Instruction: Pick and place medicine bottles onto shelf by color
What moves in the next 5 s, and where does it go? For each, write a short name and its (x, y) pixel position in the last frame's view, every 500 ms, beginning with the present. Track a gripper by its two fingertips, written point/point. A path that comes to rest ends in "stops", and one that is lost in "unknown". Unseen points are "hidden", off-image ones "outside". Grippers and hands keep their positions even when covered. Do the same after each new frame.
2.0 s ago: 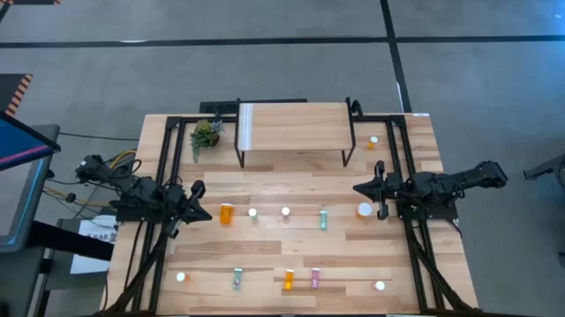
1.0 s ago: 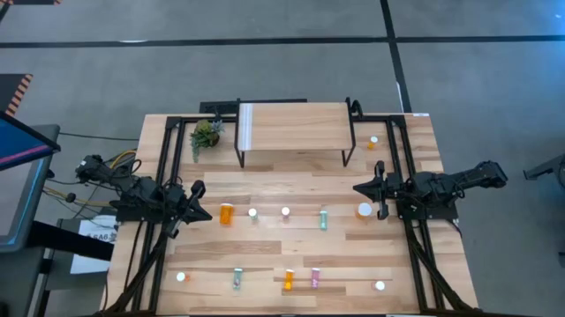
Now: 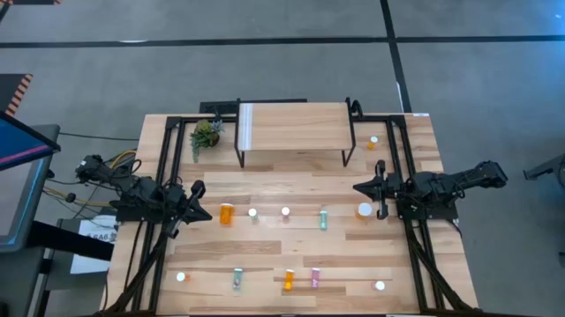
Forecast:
robot's right gripper: (353, 188)/(353, 186) (354, 186)/(354, 184) (354, 175)/(354, 173) (351, 178)/(353, 171) (355, 171)/(358, 161) (357, 167)/(360, 159) stops

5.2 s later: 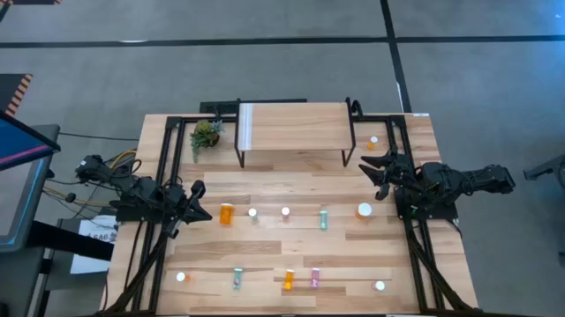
robot's right gripper: (359, 165)/(361, 158) (366, 169)/(366, 161) (368, 181)/(366, 173) (367, 180)/(366, 173) (369, 172)/(368, 166) (368, 174)/(367, 167) (366, 158)/(368, 153) (369, 139)/(375, 134) (371, 138)/(383, 134) (374, 140)/(386, 137) (375, 143)/(387, 141)

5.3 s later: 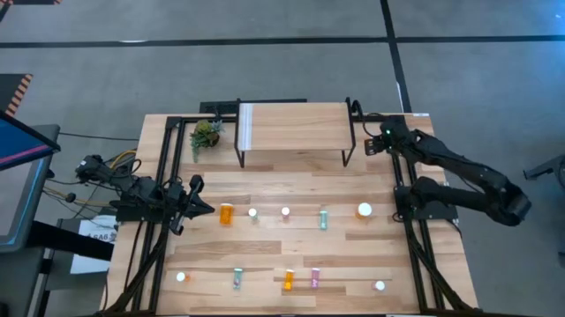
small orange medicine bottle: hidden hidden (372, 143) (372, 143) (372, 143) hidden hidden (370, 137) (368, 126) (359, 107) (337, 104)
robot's right gripper: (373, 141)/(385, 139) (371, 137)/(383, 136) (375, 140)/(386, 140) (371, 140)/(382, 139) (367, 141)/(378, 140) (365, 142)/(375, 141) (367, 141)/(372, 140) (365, 136)/(371, 135) (365, 124)/(371, 123) (354, 105)/(360, 103) (334, 104)/(340, 102)

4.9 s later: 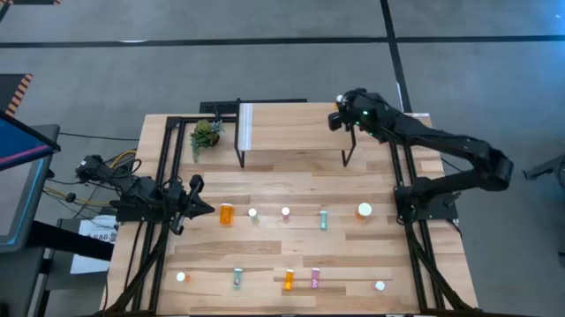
robot's left gripper: (214, 211)/(214, 211) (214, 211)/(214, 211) (214, 211)/(214, 211) (214, 211)/(214, 211) (214, 211)/(214, 211) (214, 211)/(214, 211) (214, 210)/(214, 210) (216, 205)/(216, 205) (210, 178)/(210, 178) (219, 187)/(219, 187) (235, 196)/(235, 196)
robot's right gripper: (335, 104)/(341, 101) (329, 107)/(335, 105) (326, 110)/(331, 108) (325, 113)/(333, 109) (330, 116)/(342, 110) (338, 156)/(346, 145) (339, 194)/(345, 181) (338, 205)/(343, 192) (346, 207)/(352, 193) stops

